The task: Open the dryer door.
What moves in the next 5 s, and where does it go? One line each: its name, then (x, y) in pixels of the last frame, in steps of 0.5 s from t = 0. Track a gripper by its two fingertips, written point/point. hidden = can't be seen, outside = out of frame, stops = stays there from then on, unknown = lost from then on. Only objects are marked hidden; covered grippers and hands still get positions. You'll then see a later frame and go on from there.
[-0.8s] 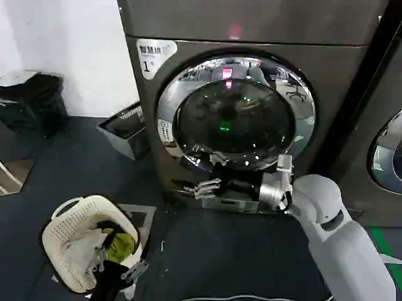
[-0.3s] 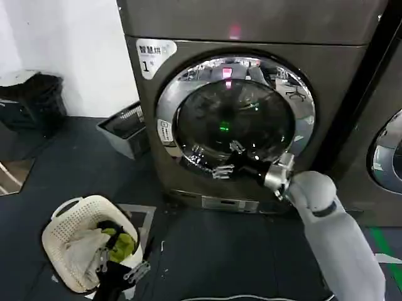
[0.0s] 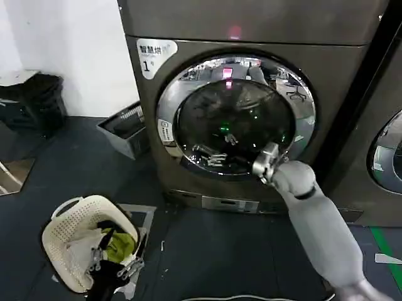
round glass dryer door: (236, 117) (236, 117) (235, 118) (233, 125) (234, 142) (245, 160) (261, 173) (277, 186) (333, 197) (368, 198) (376, 196)
left gripper: (114, 228)/(145, 235) (114, 229)/(145, 235) (116, 227)/(147, 234) (108, 215)/(137, 223) (96, 189)/(120, 197) (117, 174)/(138, 184) (164, 177)/(182, 193) (211, 180)/(225, 202) (265, 196)/(278, 224) (307, 192)/(323, 222) (333, 182)/(351, 210)
right gripper: (212, 133)/(195, 155) (187, 129)/(171, 149) (176, 133)/(160, 155) (169, 147)/(160, 175) (174, 183)/(176, 220) (182, 210)/(187, 251) outside outside outside outside outside

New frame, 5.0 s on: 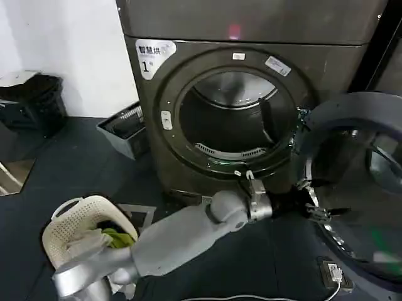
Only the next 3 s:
round glass dryer door: (376, 196) (380, 184) (383, 176) stops
left gripper: (333, 182)/(351, 210) (322, 161)/(343, 190) (285, 141)/(306, 168) (202, 147)/(220, 168) (128, 182)/(139, 205) (80, 209)/(86, 237) (69, 223)/(72, 251)

